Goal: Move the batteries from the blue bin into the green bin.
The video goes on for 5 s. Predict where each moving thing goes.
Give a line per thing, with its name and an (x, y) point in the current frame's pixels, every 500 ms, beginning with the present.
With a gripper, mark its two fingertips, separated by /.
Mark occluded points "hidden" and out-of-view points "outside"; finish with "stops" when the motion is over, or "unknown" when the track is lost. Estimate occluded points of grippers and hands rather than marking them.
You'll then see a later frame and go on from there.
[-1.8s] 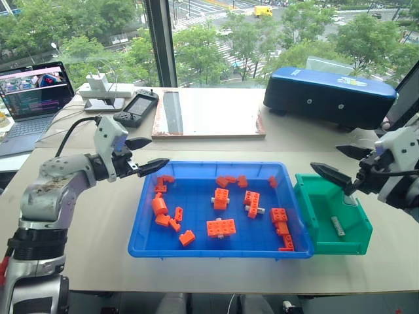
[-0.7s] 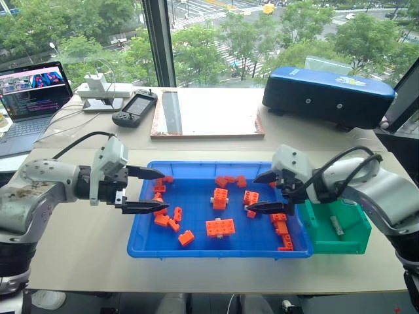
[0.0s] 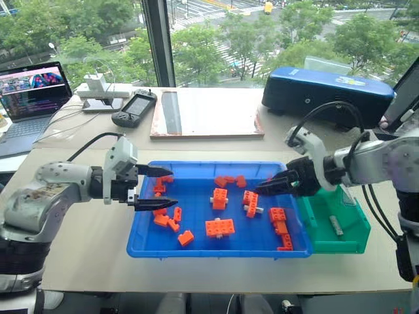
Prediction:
gray battery: (254, 209) (254, 209) (252, 211) (253, 212) (253, 213) (253, 213) (253, 213) (252, 211) (304, 187) (327, 193) hidden
orange stepped block: (251, 202) (249, 202) (247, 202) (243, 182) (240, 185) (240, 196) stops
small orange block: (240, 181) (240, 181) (240, 181) (240, 181) (246, 181) (250, 181) (250, 181) (250, 181) (250, 181) (250, 181) hidden
left gripper: (174, 173)/(178, 201) (179, 171)/(185, 200) (178, 170)/(184, 199) (177, 168)/(184, 196) (177, 165)/(185, 192) (180, 168)/(186, 198) (180, 180)/(181, 211) (181, 181)/(181, 212) (189, 177)/(188, 208) (193, 174)/(192, 204) (187, 176)/(186, 207)
right gripper: (258, 185)/(254, 190) (241, 192)/(236, 197) (247, 195)/(243, 200) (248, 176)/(244, 181) (260, 164)/(248, 178) (256, 196)/(247, 221) (255, 200)/(247, 225) (253, 204)/(248, 217) (306, 185)/(301, 191) (336, 182)/(329, 190) (305, 195)/(299, 209)

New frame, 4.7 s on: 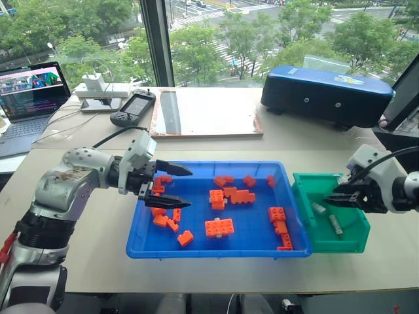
orange wide flat block: (220, 227) (220, 227) (220, 227) (220, 225) (220, 221) (233, 201) (261, 193) (261, 186) stops
small orange block: hidden hidden hidden hidden (225, 227) (225, 227) (225, 227) (225, 227) (224, 227) (245, 192) (254, 185)
left gripper: (193, 174)/(192, 204) (183, 178)/(183, 208) (173, 182)/(174, 212) (168, 184)/(169, 214) stops
right gripper: (332, 190)/(323, 200) (287, 198)/(283, 216) (242, 205)/(243, 233) (223, 207)/(224, 235) (224, 209)/(223, 230) (237, 190)/(233, 209) (259, 176)/(255, 201) (227, 212)/(228, 242) (219, 220)/(220, 237) (244, 185)/(240, 200) (232, 199)/(230, 220)

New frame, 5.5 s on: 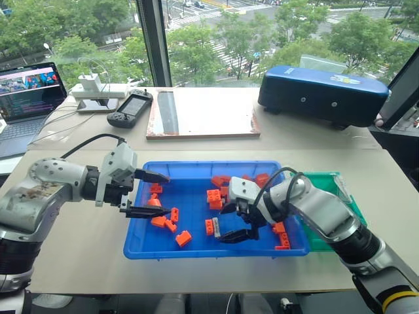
gray battery: (216, 228) (216, 228) (219, 223) (243, 202) (286, 193) (319, 186) hidden hidden hidden hidden (320, 208)
orange square block: (214, 196) (214, 196) (214, 196) (214, 196) (214, 196) (214, 196) (214, 196) (214, 196) (213, 194) (215, 184) (231, 185)
left gripper: (170, 180)/(172, 211) (168, 181)/(170, 211) (168, 181)/(169, 212) (172, 179)/(172, 210) (178, 175)/(180, 206) (185, 166)/(189, 196) (176, 172)/(181, 201) (167, 177)/(173, 207) (164, 177)/(170, 207) (164, 175)/(171, 204) (169, 172)/(176, 200)
right gripper: (220, 212)/(219, 240) (216, 216)/(214, 240) (218, 215)/(215, 231) (243, 200)/(238, 207) (287, 190)/(281, 197) (319, 183)/(314, 188) (272, 182)/(268, 197) (225, 181)/(222, 206) (212, 179)/(208, 202) (213, 175)/(209, 191) (234, 170)/(228, 188)

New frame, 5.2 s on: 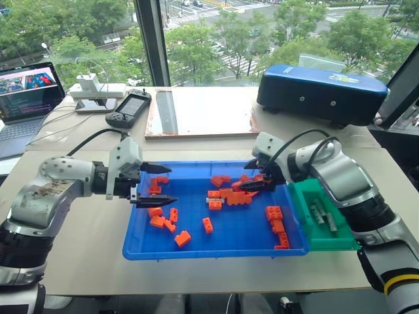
gray battery: (216, 200) (216, 200) (216, 200) (216, 200) (216, 200) (216, 200) (216, 200) (216, 200) (228, 188) (247, 168) (312, 176)
orange stepped block: (237, 196) (237, 196) hidden hidden hidden (237, 197) hidden hidden hidden (246, 196) (244, 195)
small orange block: (216, 205) (216, 205) (216, 207) (217, 211) hidden hidden hidden hidden hidden (255, 184) (252, 184)
small orange block: (247, 181) hidden hidden hidden hidden hidden hidden hidden hidden (255, 181) (253, 180)
left gripper: (172, 170)/(178, 199) (169, 175)/(174, 204) (166, 174)/(172, 203) (164, 173)/(170, 203) (165, 173)/(171, 202) (166, 173)/(172, 202) (166, 173)/(172, 202) (166, 173)/(172, 203) (169, 170)/(175, 199) (173, 163)/(180, 193) (191, 154)/(197, 183)
right gripper: (244, 167)/(238, 187) (221, 180)/(218, 207) (213, 199)/(211, 222) (217, 205)/(213, 215) (218, 198)/(215, 216) (220, 191)/(216, 216) (219, 193)/(215, 218) (220, 195)/(215, 218) (231, 184)/(226, 201) (252, 165)/(248, 174) (318, 175)/(312, 182)

